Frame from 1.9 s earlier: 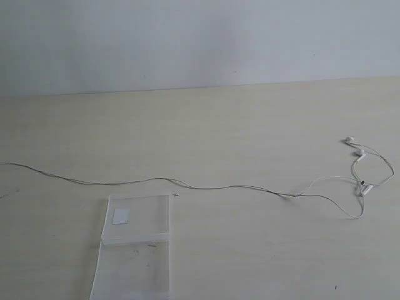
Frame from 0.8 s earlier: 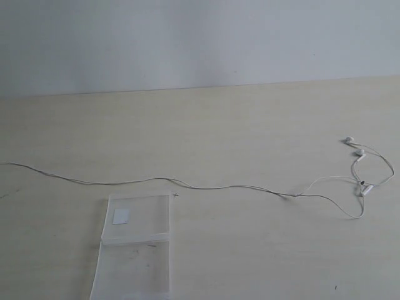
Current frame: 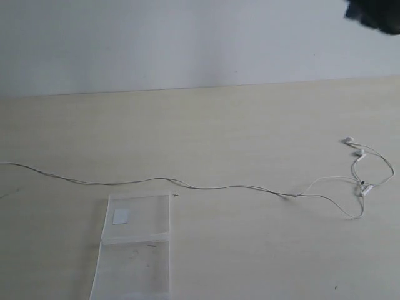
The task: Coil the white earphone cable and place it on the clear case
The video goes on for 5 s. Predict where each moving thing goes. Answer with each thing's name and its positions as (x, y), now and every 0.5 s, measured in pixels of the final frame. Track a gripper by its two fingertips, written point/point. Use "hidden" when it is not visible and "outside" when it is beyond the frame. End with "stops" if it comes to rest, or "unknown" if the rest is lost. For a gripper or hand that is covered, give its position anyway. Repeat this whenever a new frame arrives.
white earphone cable: (238, 183) (238, 183) (238, 183) (238, 183) (238, 183) (238, 183) (239, 168) (254, 122) (248, 98) (233, 88) (247, 101)
robot's right gripper: (339, 18)/(339, 18) (191, 113)/(191, 113) (173, 160)/(181, 149) (167, 178)/(179, 165) (169, 187)/(181, 174) (182, 185)/(183, 184) (165, 129)/(165, 128) outside outside stops

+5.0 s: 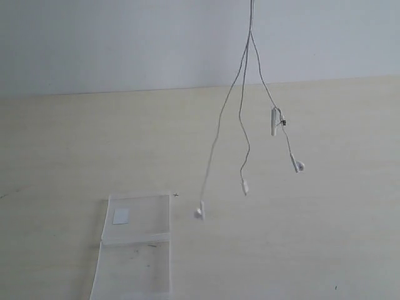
white earphone cable: (249, 103) (242, 103) (229, 88) (244, 116) (218, 91) (222, 107) (221, 103) (227, 95) (223, 106) (215, 108) (245, 103)
robot's left gripper: outside outside outside (10, 111)/(11, 111) (133, 89)/(133, 89) (149, 83)/(180, 89) (188, 61)/(212, 68) (203, 63)/(233, 75) (234, 69)/(265, 85) (234, 84)/(234, 85) (233, 54)/(240, 57)

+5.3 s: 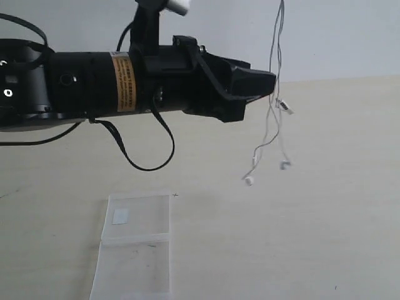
white earphone cable: (273, 100) (288, 100) (256, 100) (225, 100) (209, 80) (200, 76) (200, 93) (200, 95) (199, 96) (212, 101) (219, 103)
robot's left gripper: (250, 68)/(277, 81) (246, 62)/(281, 78) (275, 49)/(277, 51) (254, 58)/(254, 58) outside outside outside outside outside outside outside
robot's right gripper: outside outside outside outside outside outside (257, 161)/(275, 151) (226, 142)/(267, 119) (217, 116)/(277, 80) (219, 105)/(281, 73) (200, 88)/(262, 63)

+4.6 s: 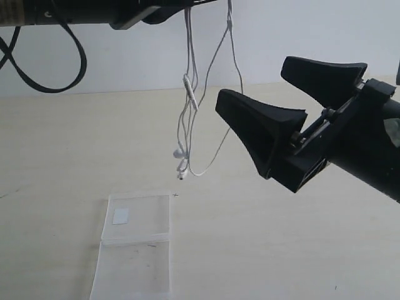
white earphone cable: (202, 94) (225, 106) (206, 94) (205, 94) (201, 92) (198, 90) (196, 91) (196, 92) (202, 94) (209, 100) (229, 94)
robot's right gripper: (219, 99)/(281, 67) (191, 95)/(250, 72) (147, 106)/(203, 83) (150, 107)/(200, 87) (161, 96)/(188, 86) (161, 96)/(188, 86) (168, 92)/(185, 86) (166, 92)/(187, 85) (166, 94)/(189, 86) (190, 108)/(190, 108) (202, 100)/(202, 100)

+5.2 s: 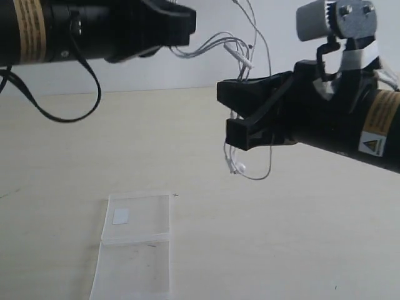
white earphone cable: (238, 91) (306, 84) (313, 88) (269, 140) (196, 176) (138, 204) (119, 225) (130, 239) (136, 243) (130, 247) (130, 253)
robot's left gripper: (196, 22)/(197, 22) (213, 93)/(213, 93) (216, 99)/(234, 106) (207, 76)/(216, 81) (55, 53)/(56, 53) (18, 135)/(19, 135) outside (3, 144)/(4, 144) (9, 146)/(9, 146) (1, 143)/(1, 143) (0, 143)/(1, 143)
robot's right gripper: (221, 89)/(222, 89) (319, 47)/(320, 47) (350, 42)/(351, 42) (268, 118)/(269, 118) (188, 168)/(189, 168) (132, 187)/(133, 187) (109, 221)/(110, 220) (131, 228)/(131, 228) (146, 233)/(146, 233) (118, 236)/(142, 226) (102, 231)/(139, 218)

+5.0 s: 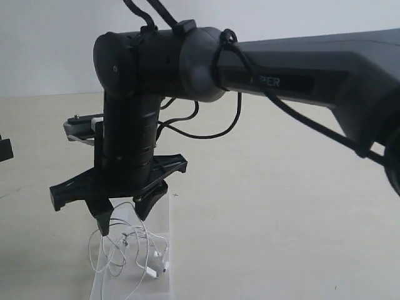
white earphone cable: (130, 253) (153, 267) stops
robot's right gripper: (102, 231)/(139, 218) (138, 161)/(173, 145) (181, 110)/(181, 109) (326, 160)/(326, 160) outside outside outside outside outside stops

